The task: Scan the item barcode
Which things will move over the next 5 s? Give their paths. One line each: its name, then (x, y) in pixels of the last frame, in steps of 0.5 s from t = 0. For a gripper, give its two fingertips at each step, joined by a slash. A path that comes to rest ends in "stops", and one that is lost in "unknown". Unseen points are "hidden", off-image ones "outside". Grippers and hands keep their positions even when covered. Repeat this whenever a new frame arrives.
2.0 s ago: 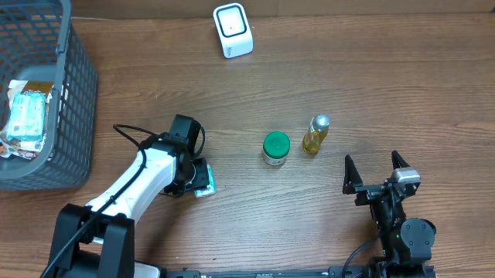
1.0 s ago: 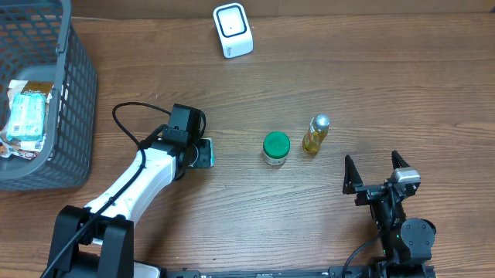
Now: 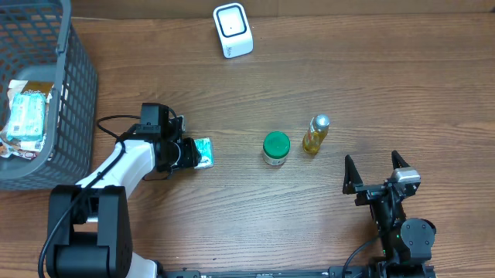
small teal tissue pack: (203, 153) (204, 152) (203, 145) (202, 127) (212, 140) (213, 143) hidden (219, 148) (219, 148) (221, 147) (231, 147)
robot's left gripper: (190, 158)/(201, 156) (192, 154)/(204, 152) (194, 150)/(195, 150) (197, 127)/(198, 127) (212, 144)/(213, 144) (211, 143)/(219, 147) (220, 134)/(232, 140) (203, 133)/(232, 137) (209, 145)/(232, 148) (216, 144)/(231, 147) (230, 146)/(239, 147)

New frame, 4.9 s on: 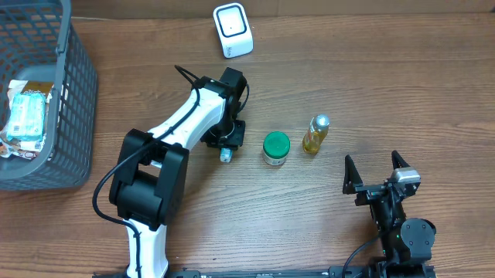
small teal tissue pack: (227, 147) (244, 148) stops
beige and brown snack pouch: (26, 120) (26, 120) (26, 120) (26, 120) (26, 120) (26, 120) (26, 120) (27, 120) (29, 120) (30, 119) (25, 110)
robot's left gripper: (225, 146)/(235, 147) (241, 148)/(252, 148) (233, 148)/(258, 148) (199, 68)/(236, 67) (36, 0)/outside outside/(7, 52) outside/(41, 102) (3, 109)/(46, 107) (18, 121)/(57, 119) (30, 123)/(44, 123) (30, 117)/(44, 114)

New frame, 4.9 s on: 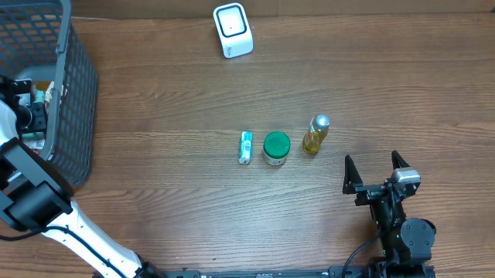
teal wipes packet: (33, 115) hidden (19, 29) (108, 87) (196, 144) (200, 154) (203, 152) (203, 153) (202, 152) (207, 145) (221, 157)
beige and brown snack pouch: (30, 118) (2, 76) (43, 51) (119, 101) (196, 151) (199, 158) (196, 158) stops
robot's left gripper: (32, 121)/(45, 119) outside (22, 47)/(41, 42) (143, 100)/(158, 97) (191, 152)/(203, 150) (193, 161)/(207, 159) (186, 153)/(215, 150) (186, 154)/(215, 153) (190, 159)/(212, 158) (199, 148)/(218, 147) (209, 152)/(232, 151)

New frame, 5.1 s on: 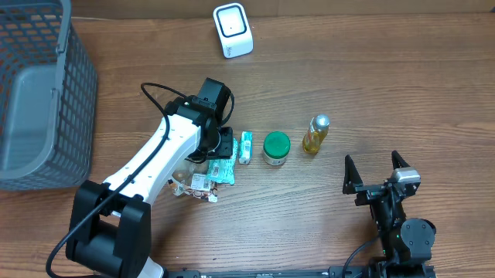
robot's left gripper: (214, 152)/(227, 152) (219, 161)/(221, 161) (222, 157)/(224, 157) (186, 155)/(188, 155) (136, 131)/(142, 129) (116, 136)/(152, 120) stops
robot's right gripper: (347, 158)/(388, 154) (347, 158)/(388, 154) (347, 158)/(388, 154) (347, 158)/(388, 154) (347, 158)/(388, 154) (347, 158)/(388, 154) (347, 158)/(388, 154) (347, 158)/(388, 154) (347, 158)/(388, 154) (338, 161)/(377, 153) (356, 147)/(403, 140)

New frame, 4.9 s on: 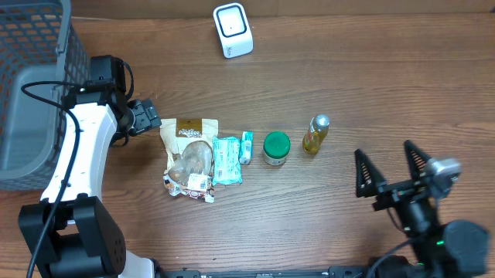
robot's right gripper: (351, 153)/(395, 145) (353, 110)/(398, 110) (324, 112)/(357, 116) (307, 121)/(342, 123) (305, 126)/(339, 128) (310, 128)/(335, 129) (303, 127)/(339, 129) (308, 130)/(338, 131) stops

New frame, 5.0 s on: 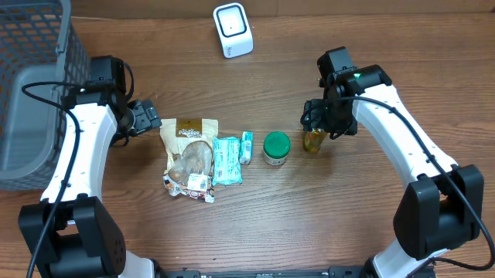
yellow bottle with silver cap: (316, 135) (316, 135) (316, 135) (316, 135) (318, 126) (302, 131) (284, 148) (279, 152) stops
robot's right gripper: (309, 128)/(336, 129) (309, 128)/(335, 130) (311, 128)/(332, 129) (313, 129)/(329, 130) (319, 119)/(331, 121) (311, 125)/(319, 128) (295, 140)/(301, 141) (288, 145)/(293, 146) stops

